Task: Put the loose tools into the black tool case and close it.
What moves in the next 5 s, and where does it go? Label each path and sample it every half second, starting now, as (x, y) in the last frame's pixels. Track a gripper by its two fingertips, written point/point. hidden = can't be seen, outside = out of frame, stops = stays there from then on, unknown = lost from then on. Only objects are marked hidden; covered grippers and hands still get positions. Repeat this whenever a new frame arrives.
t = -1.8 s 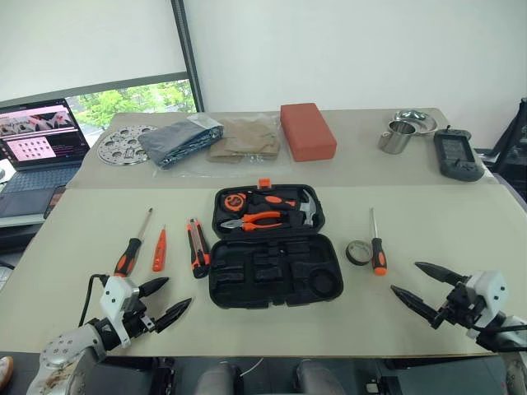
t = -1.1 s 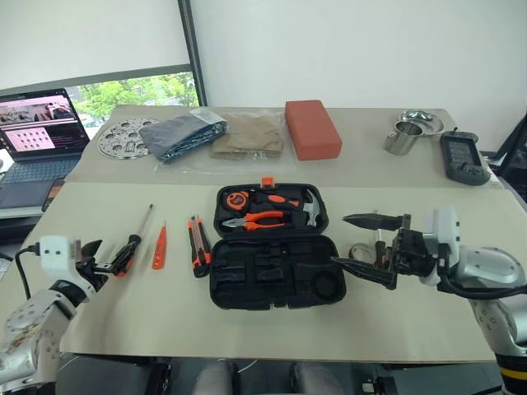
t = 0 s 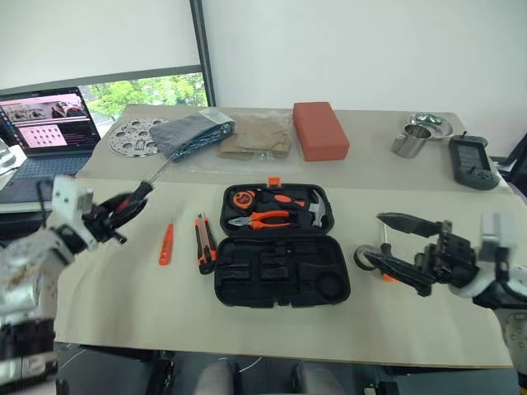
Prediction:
black and orange screwdriver: (142, 189) (237, 227) (264, 242) (264, 246) (260, 240) stops
black tool case: (280, 247) (276, 246) (275, 246) (275, 245) (274, 240) stops
left gripper: (138, 194)/(147, 200) (223, 225)/(227, 235) (249, 238)/(251, 248) (250, 239)/(250, 255) (253, 225)/(252, 255) (262, 199)/(266, 220) (273, 230)/(270, 235) (273, 229)/(270, 235) (254, 206)/(254, 211) (209, 210)/(209, 217) (210, 225)/(219, 249)
right gripper: (376, 216)/(362, 253) (425, 245)/(409, 282) (442, 257)/(421, 293) (446, 255)/(424, 292) (446, 252)/(423, 288) (444, 250)/(421, 285) (443, 243)/(417, 279) (441, 249)/(417, 285) (430, 244)/(406, 279) (410, 232)/(390, 266) (408, 238)/(384, 263)

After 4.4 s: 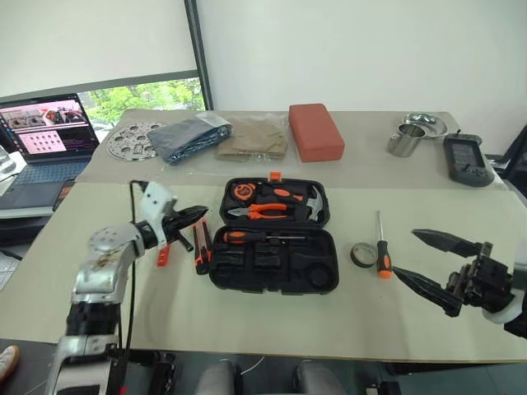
black and orange screwdriver: (378, 247) (378, 247) (378, 247) (375, 244) (376, 223) (326, 225) (285, 241) (280, 247) stops
orange voltage tester pen: (165, 246) (162, 247) (161, 247) (161, 247) (158, 247) (156, 248) stops
left gripper: (208, 207)/(207, 211) (210, 222)/(217, 243) (209, 227)/(213, 267) (216, 219)/(210, 271) (203, 206)/(199, 255) (161, 201)/(165, 245) (137, 210)/(145, 254) (136, 215)/(145, 261) (138, 214)/(146, 259) stops
right gripper: (411, 231)/(391, 267) (409, 237)/(385, 264) (403, 249)/(375, 266) (396, 259)/(377, 266) (397, 241)/(386, 247) (347, 230)/(342, 242) (309, 234)/(308, 249) (306, 233)/(308, 253) (293, 236)/(294, 250) (279, 239)/(278, 246) (276, 240)/(275, 245)

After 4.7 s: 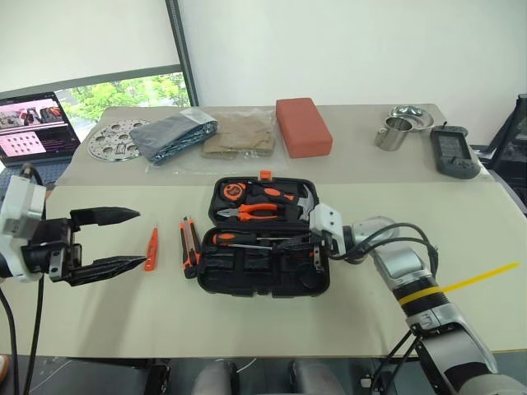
orange voltage tester pen: (152, 249) (152, 249) (152, 249) (155, 248) (158, 246) (162, 244) (166, 224) (218, 228) (235, 245) (240, 251) (243, 253)
left gripper: (141, 214)/(147, 258) (139, 220)/(149, 259) (137, 225)/(151, 261) (138, 232)/(163, 249) (144, 240)/(178, 241) (155, 246)/(175, 243) (162, 222)/(174, 224) (218, 223)/(219, 233) (234, 239)/(233, 251) (238, 244)/(237, 257) (240, 247)/(238, 263)
right gripper: (274, 244)/(273, 249) (277, 237)/(276, 242) (280, 230)/(279, 236) (337, 225)/(332, 248) (400, 231)/(392, 266) (415, 224)/(405, 262) (418, 227)/(408, 265) (418, 235)/(408, 273) (417, 239)/(408, 279) stops

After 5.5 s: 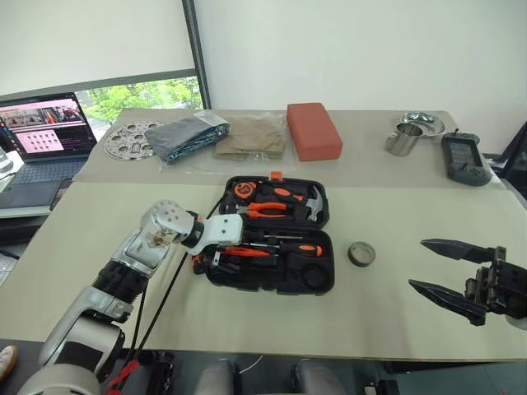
orange and black utility knife: (199, 245) (199, 245) (199, 245) (199, 245) (199, 245) (199, 245) (199, 245) (199, 245) (199, 245) (195, 246) (186, 244)
left gripper: (243, 245)/(239, 271) (255, 216)/(258, 233) (254, 234)/(251, 240) (250, 246)/(246, 250) (246, 239)/(244, 244) (224, 219)/(229, 233) (190, 215)/(209, 233) (183, 234)/(207, 233) (190, 240)/(209, 238) (187, 243)/(204, 241) (179, 239)/(196, 236)
right gripper: (420, 242)/(408, 281) (419, 239)/(406, 276) (418, 238)/(405, 276) (418, 239)/(405, 276) (417, 239)/(405, 277) (411, 236)/(401, 273) (404, 232)/(395, 270) (404, 232)/(395, 269) (407, 234)/(399, 271) stops

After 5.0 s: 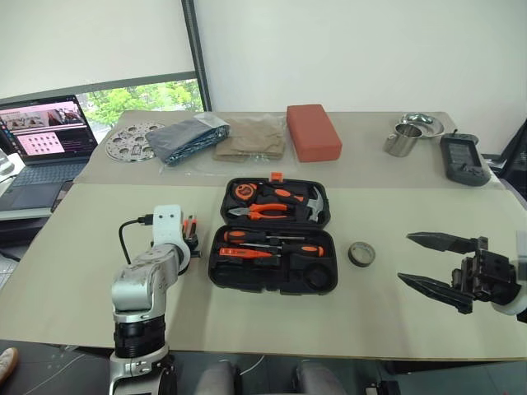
orange and black utility knife: (186, 244) (230, 202) (251, 261) (257, 263) (264, 265) (268, 271) (269, 278) stops
left gripper: (179, 239)/(196, 236) (230, 196)/(234, 211) (249, 254)/(248, 271) (256, 257)/(253, 273) (264, 259)/(261, 274) (272, 257)/(268, 277) (278, 249)/(273, 277) (284, 241)/(282, 268) (283, 262)/(281, 266) (278, 271)/(275, 275) (280, 270)/(276, 274)
right gripper: (406, 235)/(397, 274) (406, 231)/(396, 270) (407, 238)/(397, 278) (404, 243)/(397, 285) stops

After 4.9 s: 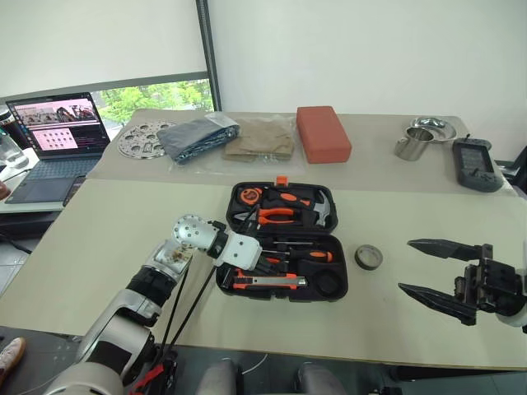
black and orange screwdriver: (266, 242) (266, 242) (260, 241) (260, 241) (260, 241) (260, 241) (260, 241) (257, 240) (257, 240) (254, 240) (252, 240)
black and orange screwdriver: (293, 254) (293, 254) (288, 253) (288, 253) (288, 253) (288, 253) (288, 252) (285, 251) stops
orange voltage tester pen: (251, 260) (251, 260) (246, 260) (247, 259) (247, 258) (247, 258) (246, 258) (243, 258) stops
orange and black utility knife: (269, 281) (268, 281) (262, 281) (262, 281) (262, 281) (262, 281) (261, 280) (259, 280) stops
roll of black tape: (366, 257) (366, 257) (361, 253) (367, 254) (367, 257) (338, 269) (322, 279) (319, 279) stops
black tool case: (282, 242) (282, 242) (275, 241) (275, 241) (275, 241) (275, 241) (275, 239) (273, 239) (273, 239) (270, 239) (268, 239)
left gripper: (280, 271)/(276, 274) (278, 269)/(275, 272) (268, 217)/(259, 254) (257, 225)/(251, 267) (246, 230)/(243, 275) (231, 231)/(231, 278) (222, 229)/(226, 275) (208, 219)/(213, 252) (204, 204)/(202, 207) (222, 205)/(219, 207) (236, 205)/(233, 207)
right gripper: (407, 243)/(398, 284) (407, 243)/(397, 284) (379, 242)/(369, 276) (372, 250)/(366, 272) (363, 260)/(359, 270) (334, 272)/(330, 285) (324, 262)/(328, 297) (323, 234)/(329, 271) (318, 212)/(316, 216) (318, 209)/(317, 214) (318, 207)/(318, 211)

